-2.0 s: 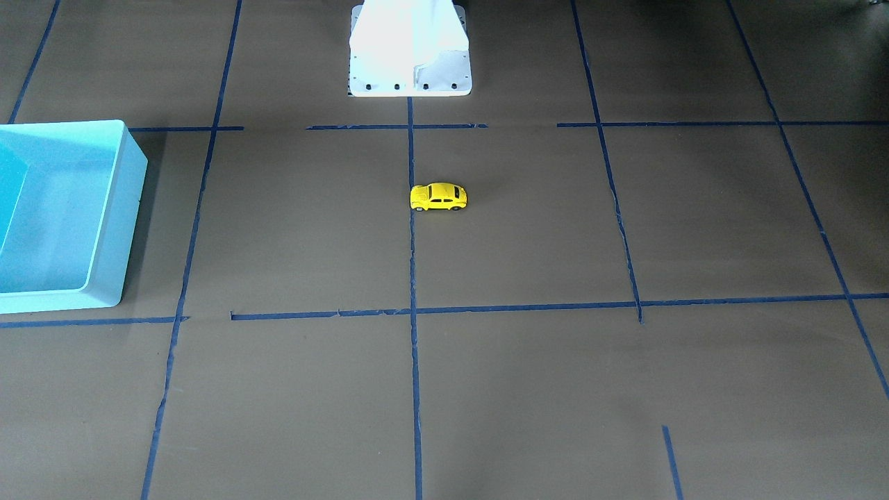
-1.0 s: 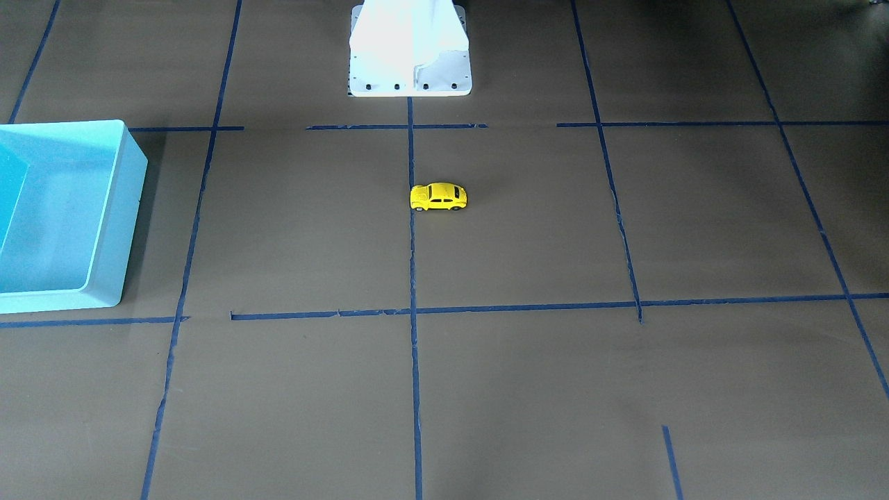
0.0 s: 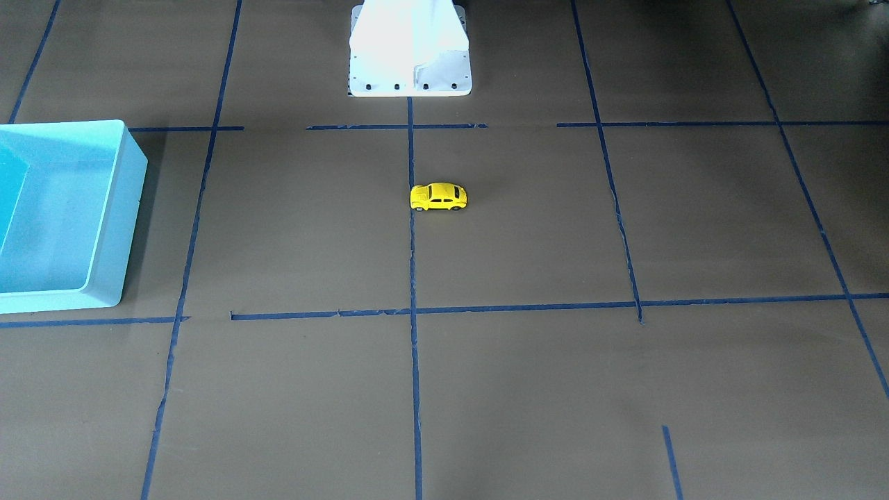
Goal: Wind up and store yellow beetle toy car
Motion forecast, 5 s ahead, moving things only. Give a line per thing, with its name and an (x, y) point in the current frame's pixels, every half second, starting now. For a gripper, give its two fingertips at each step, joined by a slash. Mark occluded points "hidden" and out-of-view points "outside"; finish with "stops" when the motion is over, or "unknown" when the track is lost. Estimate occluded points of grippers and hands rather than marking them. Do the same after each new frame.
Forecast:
robot's left gripper: outside outside (874, 204)/(807, 189) (718, 223)/(662, 190) (581, 221)/(549, 183) (503, 210)/(490, 170) (482, 209)/(474, 168) (463, 208)/(457, 168) (459, 214)/(452, 175) (451, 220)/(444, 181) (444, 214)/(438, 176)

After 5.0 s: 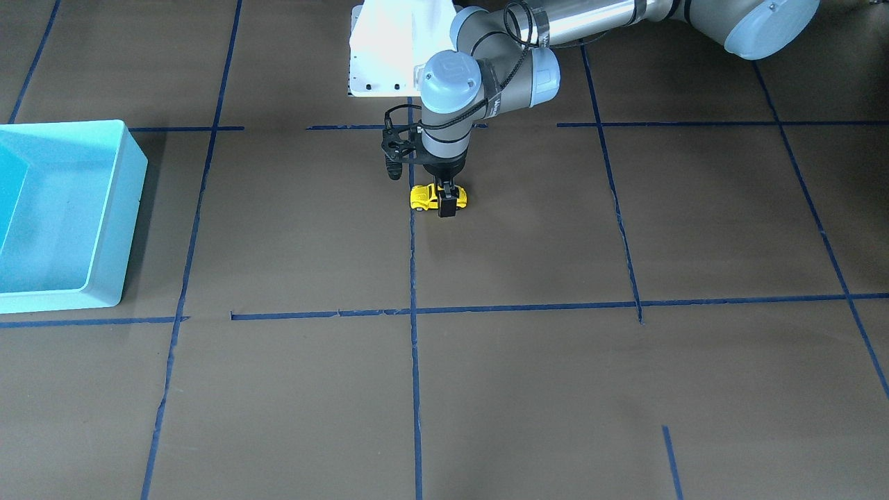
yellow beetle toy car: (439, 197) (439, 197) (437, 195) (436, 193) (437, 197) (437, 200) (436, 205) (434, 209) (432, 214) (441, 214) (451, 214)
robot's left gripper: (444, 214)/(438, 176) (440, 210)/(434, 176) (436, 208)/(432, 176) (435, 203)/(433, 184) (437, 207)/(434, 187) (437, 210)/(435, 191) (430, 214)/(429, 195) (427, 222)/(427, 203) (430, 224)/(430, 205) (437, 224)/(436, 206) (447, 225)/(446, 206)

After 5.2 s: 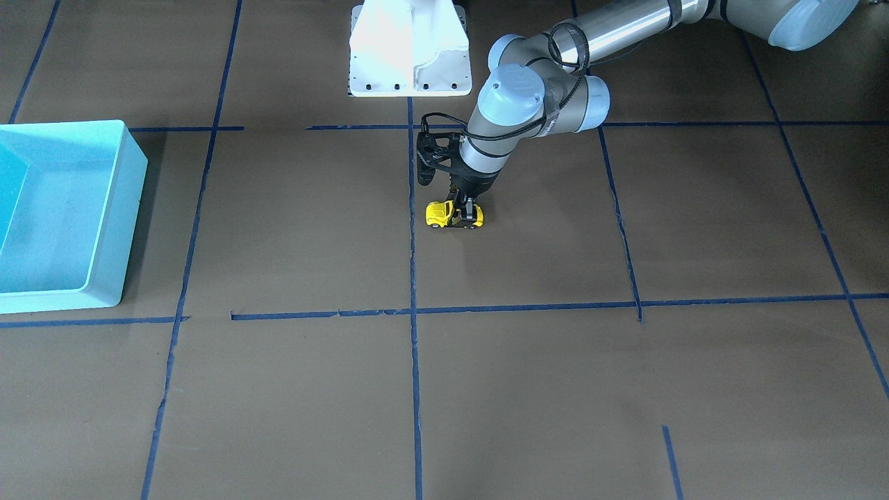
yellow beetle toy car: (454, 214) (469, 211) (480, 210) (495, 209) (517, 208) (447, 209) (378, 210) (319, 212) (282, 213) (244, 214) (219, 215)
robot's left gripper: (452, 224)/(451, 205) (467, 221)/(465, 202) (476, 220)/(475, 200) (492, 219)/(490, 200) (514, 220)/(512, 200) (529, 226)/(526, 195) (534, 230)/(530, 190) (551, 232)/(543, 191) (599, 222)/(581, 180) (690, 214)/(651, 175) (825, 200)/(759, 176)

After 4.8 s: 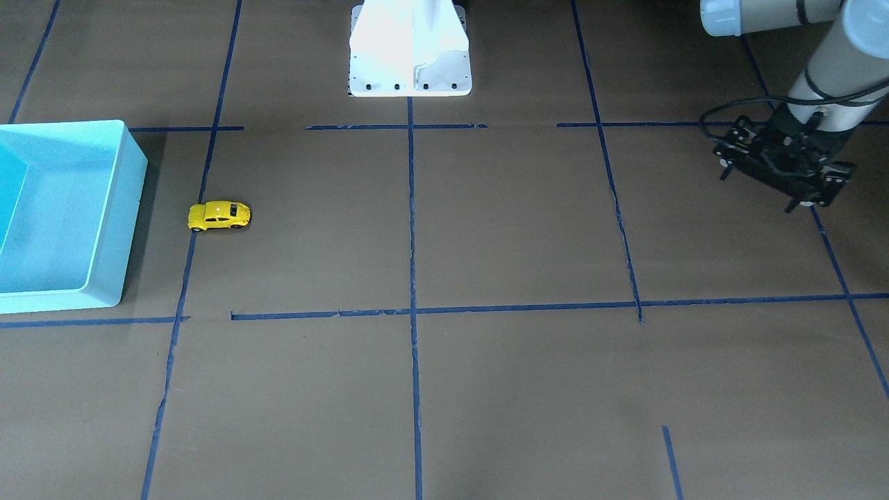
robot's left gripper: (782, 207)/(724, 177) outside/(823, 169) outside/(866, 162) outside outside outside outside outside outside outside outside
robot's right gripper: outside outside (14, 216)/outside (92, 217)/(33, 254) (153, 188)/(111, 233) (173, 186)/(146, 234) (201, 179)/(187, 224) (219, 176)/(212, 218) (213, 183)/(209, 225) (217, 187)/(215, 228) (220, 197)/(219, 226)

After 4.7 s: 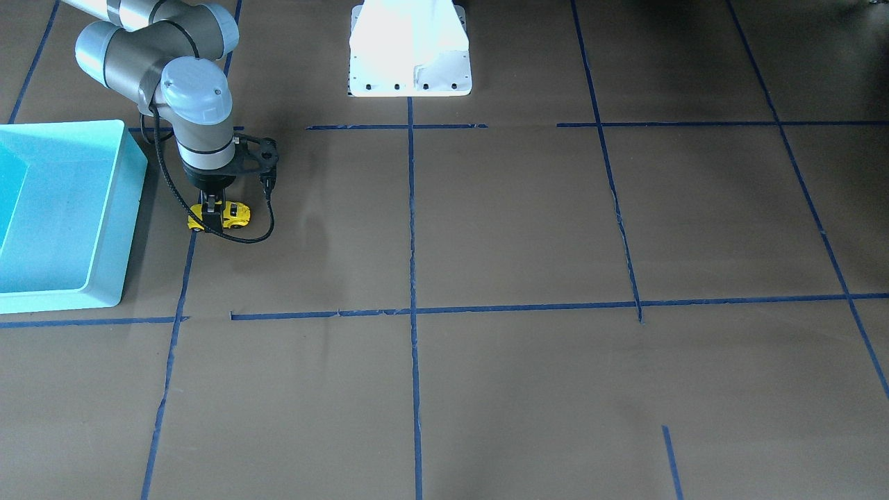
yellow beetle toy car: (219, 215) (216, 215) (213, 214) (161, 193) (88, 178) (50, 181) (67, 194) stops
robot's right gripper: (219, 188)/(217, 229) (221, 200)/(221, 224) (216, 202)/(214, 223) (170, 181)/(166, 202) (87, 164)/(82, 185) (44, 167)/(37, 188) (45, 169)/(36, 197) (42, 160)/(26, 202) outside outside outside

